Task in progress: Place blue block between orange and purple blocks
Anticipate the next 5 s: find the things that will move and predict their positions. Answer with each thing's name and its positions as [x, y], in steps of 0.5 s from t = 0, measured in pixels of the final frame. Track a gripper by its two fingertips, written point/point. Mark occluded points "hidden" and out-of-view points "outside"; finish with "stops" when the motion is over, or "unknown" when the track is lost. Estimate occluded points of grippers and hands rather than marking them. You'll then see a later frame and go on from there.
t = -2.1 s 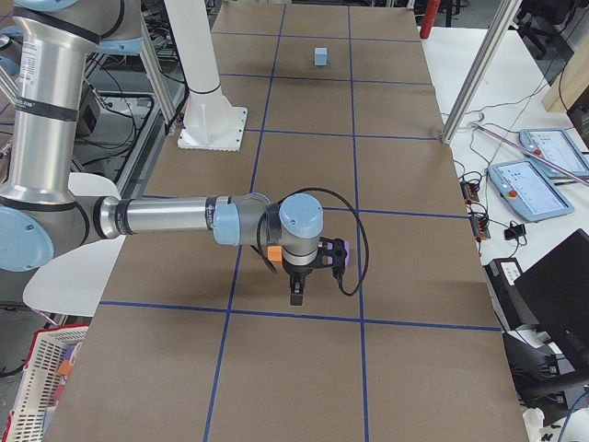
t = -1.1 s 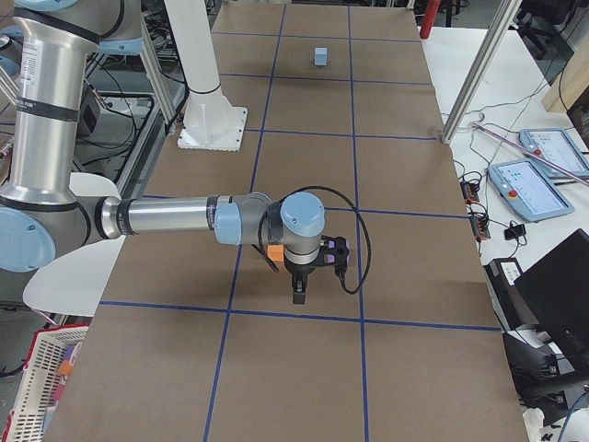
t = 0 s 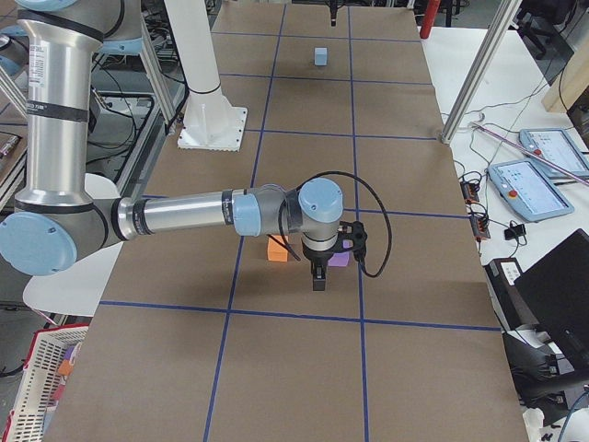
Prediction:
light blue block: [320, 56] [320, 56] [320, 56] [320, 56] [320, 56] [320, 56] [321, 52] [322, 53] [324, 78] [326, 104] [328, 126]
robot's left gripper: [331, 24]/[331, 32] [327, 41]/[328, 50] [324, 49]/[325, 59] [324, 52]/[324, 61] [323, 53]/[323, 62] [319, 58]/[319, 66] [316, 57]/[316, 63] [321, 53]/[321, 59] [324, 70]/[325, 78] [325, 105]/[325, 113] [325, 128]/[325, 136]

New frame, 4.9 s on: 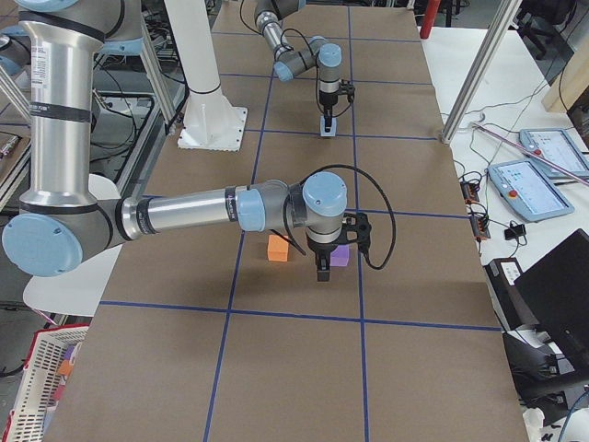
robot's left gripper: [325, 127]/[325, 135] [326, 129]/[326, 137] [326, 129]/[327, 137] [328, 125]/[328, 136] [334, 119]/[334, 131] [340, 99]/[339, 111] [340, 67]/[338, 78] [340, 41]/[336, 51] [341, 29]/[337, 39] stops
robot's right gripper: [321, 243]/[322, 274] [321, 242]/[323, 274] [321, 242]/[323, 274] [321, 241]/[323, 272] [325, 221]/[325, 252] [350, 178]/[352, 206] [359, 137]/[360, 161] [347, 107]/[346, 126] [336, 96]/[336, 111] [332, 104]/[333, 118] [329, 114]/[331, 127]

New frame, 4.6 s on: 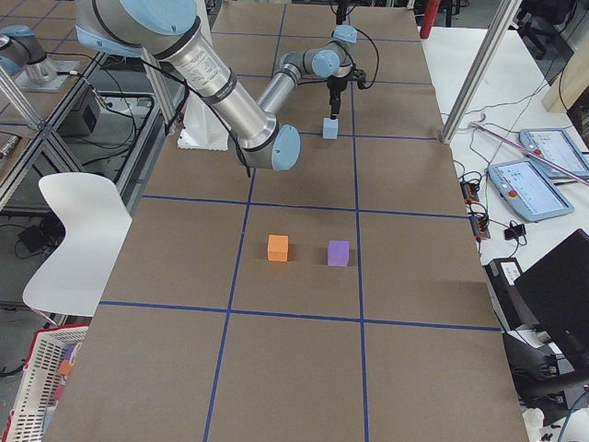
light blue block: [329, 128] [329, 128] [329, 128] [330, 127] [330, 123] [330, 119] [321, 99] [306, 120] [291, 145] [283, 169] [294, 195]
robot's right gripper: [331, 106]/[333, 120] [328, 115]/[330, 127] [328, 118]/[331, 131] [329, 119]/[332, 132] [331, 123]/[332, 133] [330, 114]/[331, 122] [323, 96]/[323, 104] [312, 109]/[313, 118] [294, 136]/[296, 146] [278, 164]/[281, 175] [282, 198]/[284, 212]

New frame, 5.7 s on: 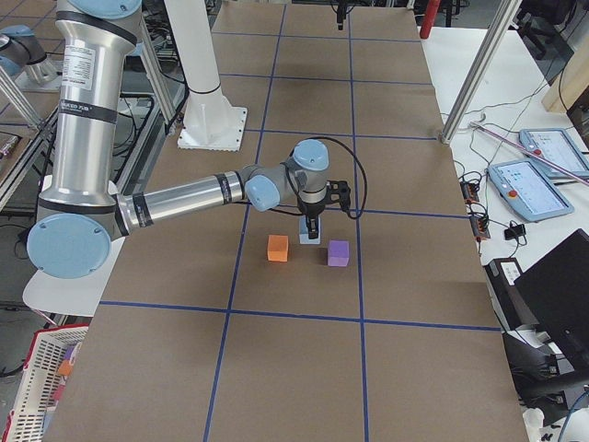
light blue block: [309, 230] [312, 232] [316, 234] [314, 238] [311, 242] [309, 245] stops
robot's left gripper: [341, 25]/[338, 35] [341, 25]/[338, 35] [341, 25]/[338, 35] [341, 25]/[338, 35] [342, 25]/[338, 35] [342, 25]/[338, 35] [342, 25]/[338, 35] [342, 25]/[338, 35] [342, 25]/[338, 34] [340, 24]/[337, 34] [341, 10]/[336, 20]
robot's right gripper: [311, 223]/[313, 238] [321, 220]/[323, 235] [318, 226]/[321, 240] [315, 230]/[318, 245] [312, 235]/[314, 249] [309, 237]/[312, 251] [308, 241]/[310, 255] [308, 243]/[311, 257] [309, 235]/[313, 255] [312, 225]/[315, 248] [316, 239]/[317, 266]

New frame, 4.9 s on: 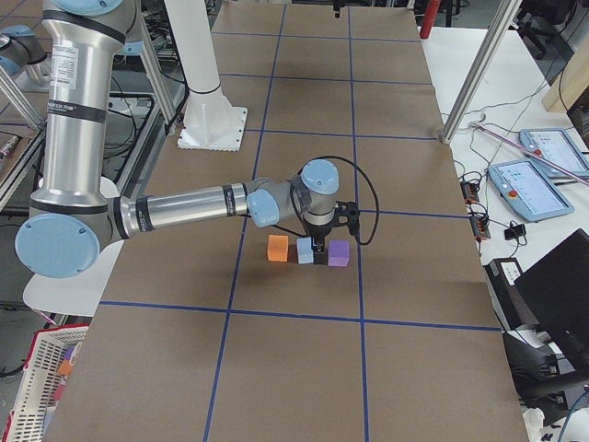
robot's left gripper: [340, 13]/[335, 22] outside/[333, 3] outside/[330, 1] stops
robot's right gripper: [316, 236]/[317, 263] [313, 260]/[313, 291] [310, 264]/[308, 295] [304, 272]/[300, 303] [301, 265]/[294, 296] [298, 267]/[292, 299] [296, 275]/[291, 308] stops

